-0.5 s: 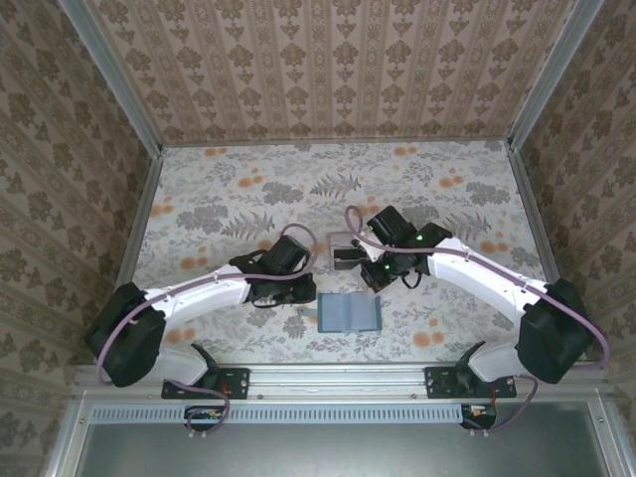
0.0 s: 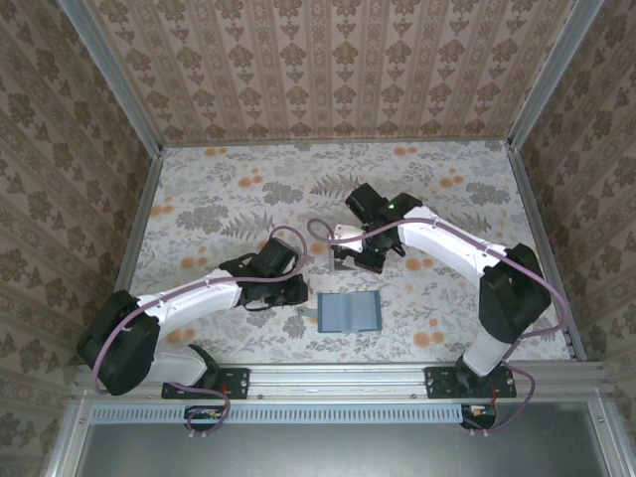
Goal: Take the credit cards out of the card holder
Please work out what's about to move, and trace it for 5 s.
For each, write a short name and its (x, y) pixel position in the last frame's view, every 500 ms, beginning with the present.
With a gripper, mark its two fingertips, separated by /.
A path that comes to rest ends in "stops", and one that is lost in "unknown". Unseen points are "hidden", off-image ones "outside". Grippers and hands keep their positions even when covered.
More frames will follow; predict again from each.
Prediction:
robot's left gripper: (301, 296)/(304, 296) (300, 297)/(303, 297) (298, 296)/(302, 296) (298, 297)/(301, 296) (298, 298)/(302, 297) (303, 301)/(307, 301) (310, 308)/(311, 308) (309, 307)/(310, 307) (315, 312)/(315, 312) stops
robot's right gripper: (362, 262)/(362, 262) (358, 238)/(358, 238) (352, 234)/(352, 234) (351, 241)/(350, 240) (351, 236)/(351, 229) (352, 236)/(354, 230) (351, 255)/(354, 254) (340, 274)/(342, 274) (331, 287)/(334, 287) (329, 303)/(332, 303) (326, 311)/(330, 311)

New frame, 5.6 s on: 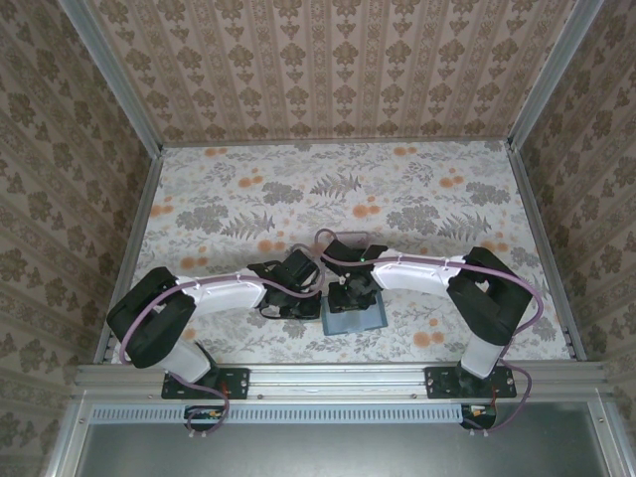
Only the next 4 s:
blue card holder: (354, 312) (354, 312) (354, 312) (347, 309) (341, 307) stops
robot's left gripper: (316, 314)/(316, 314) (316, 315)/(316, 315) (316, 315)/(316, 315) (315, 315)/(315, 315) (306, 306)/(306, 305) (274, 278)/(291, 277) (216, 261)/(249, 253) (170, 256)/(204, 245) (179, 237)/(213, 231)
robot's right gripper: (337, 309)/(348, 308) (348, 307)/(364, 303) (339, 307)/(352, 305) (324, 310)/(334, 309) (346, 288)/(364, 288) (403, 253)/(436, 256) (426, 230)/(461, 234) (425, 219)/(460, 220) (423, 222)/(458, 221)

